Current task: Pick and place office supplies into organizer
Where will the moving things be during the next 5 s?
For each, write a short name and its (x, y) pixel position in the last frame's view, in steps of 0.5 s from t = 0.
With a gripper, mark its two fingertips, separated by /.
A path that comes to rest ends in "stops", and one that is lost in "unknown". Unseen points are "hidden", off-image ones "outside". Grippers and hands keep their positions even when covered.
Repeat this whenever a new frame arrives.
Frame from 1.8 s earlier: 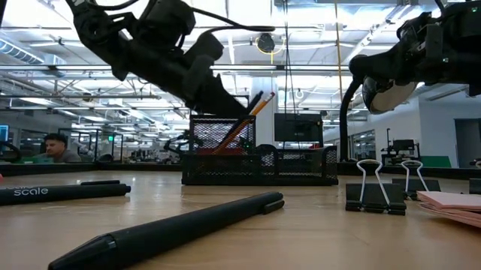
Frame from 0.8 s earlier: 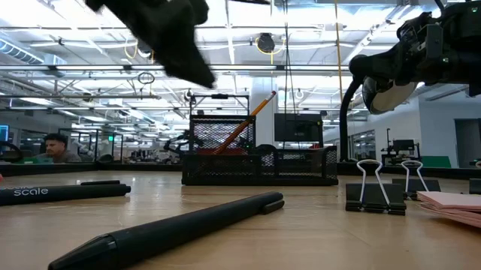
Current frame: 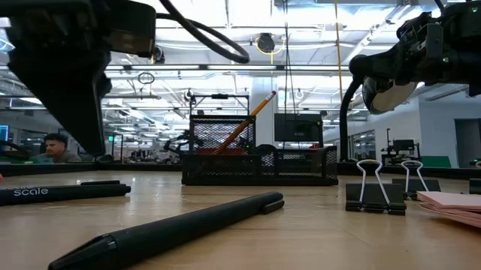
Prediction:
black pen: hidden hidden hidden (45, 188) hidden hidden (112, 143) (175, 74) (225, 65) (258, 61) (236, 83)
black pen with white logo: (59, 193) (59, 193) (58, 193) (57, 194) (63, 196) (65, 198) stops
robot's left gripper: (110, 145)/(108, 143) (74, 152)/(70, 151) (81, 162)/(79, 163) (62, 197)/(59, 201) (75, 220)/(74, 224) (90, 214)/(90, 216) (157, 126)/(158, 127) (213, 25)/(214, 24) (280, 6)/(281, 5) (270, 36)/(270, 35) (248, 55)/(248, 54)

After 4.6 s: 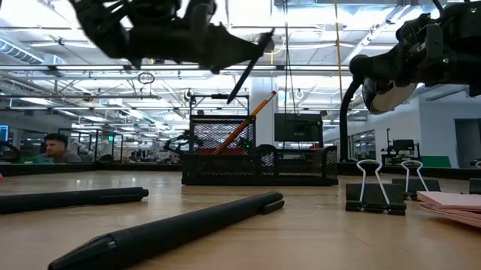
black pen: (251, 66) (234, 87) (230, 108) (232, 121) (229, 130) (224, 143) stops
robot's left gripper: (262, 35)/(262, 34) (246, 58)/(247, 57) (247, 87)/(247, 87) (247, 98)/(247, 98) (246, 101)/(247, 99) (242, 67)/(244, 63) (196, 78)/(198, 72) (131, 153)/(131, 144) (111, 166)/(113, 164) (94, 210)/(92, 225) (87, 225)/(83, 233)

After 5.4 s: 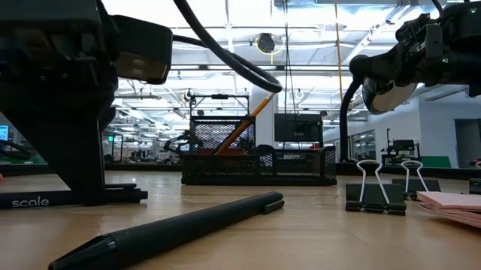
black pen with white logo: (66, 198) (127, 153) (188, 109) (241, 81) (238, 110) (230, 124) (227, 130) (223, 143) (223, 143) hidden hidden
robot's left gripper: (92, 230)/(91, 231) (206, 104)/(207, 105) (257, 24)/(259, 23) (255, 44)/(255, 43) (256, 76)/(256, 76) (248, 93)/(248, 92) (247, 99)/(247, 98) (245, 101)/(248, 98) (242, 68)/(247, 64) (296, 34)/outside (299, 162)/(326, 130)

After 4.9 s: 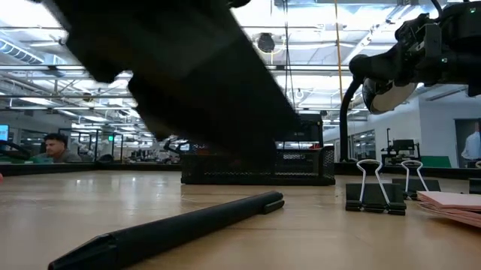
black pen: (170, 231) hidden hidden hidden hidden (71, 220) (71, 220) (79, 213) (75, 207) (66, 204) (66, 204)
robot's left gripper: (301, 135)/(326, 97) (222, 225)/(231, 223) (216, 223)/(219, 218) outside (221, 139)/(220, 119) (138, 91)/(111, 51) (47, 224)/outside (84, 243)/(110, 239) (157, 171)/(161, 161) (154, 60)/(106, 55) (146, 149)/(105, 165)
robot's right gripper: (350, 68)/(350, 68) (350, 68)/(350, 68) (350, 68)/(350, 68) (350, 69)/(350, 69) (350, 71)/(350, 71) (349, 73)/(349, 73) (349, 72)/(349, 72) (349, 72)/(349, 72) (349, 72)/(349, 72) (349, 73)/(349, 73) (348, 80)/(348, 80)

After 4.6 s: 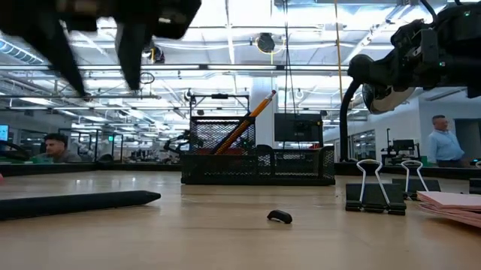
black pen: (66, 204) (66, 204) (66, 204) (66, 204) (66, 204) (66, 204) (74, 212) (116, 215) (210, 208) (228, 207) (230, 206)
black binder clip: (375, 193) (375, 193) (375, 193) (375, 193) (375, 193) (375, 193) (375, 193) (375, 193) (375, 193) (395, 194) (405, 195)
robot's left gripper: (142, 83)/(92, 88) (142, 146)/(101, 163) (131, 129)/(92, 152) (8, 199)/outside (19, 234)/outside outside (82, 268)/outside (228, 246)/(198, 249) (229, 251)/(219, 255) outside (221, 237)/(220, 238)
robot's right gripper: (349, 75)/(349, 75) (348, 81)/(348, 81) (347, 89)/(347, 89) (347, 89)/(347, 89) (346, 90)/(346, 90) (346, 90)/(346, 90) (346, 91)/(346, 91) (346, 92)/(346, 92) (347, 94)/(347, 94) stops

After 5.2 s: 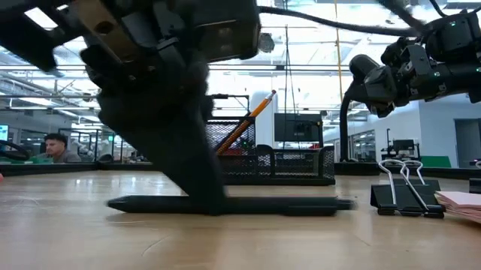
black pen: (231, 205) (83, 220) (75, 222) (75, 222) (77, 221) (114, 198) (216, 93) (234, 45) (235, 97) (236, 125) (234, 130)
robot's left gripper: (222, 202)/(222, 203) (34, 240)/(20, 244) (72, 203)/(0, 208) (165, 191)/(137, 187) outside (164, 256)/(158, 263) (255, 38)/(256, 38) outside (254, 68)/(255, 68) (255, 100)/(255, 100) (255, 99)/(258, 98)

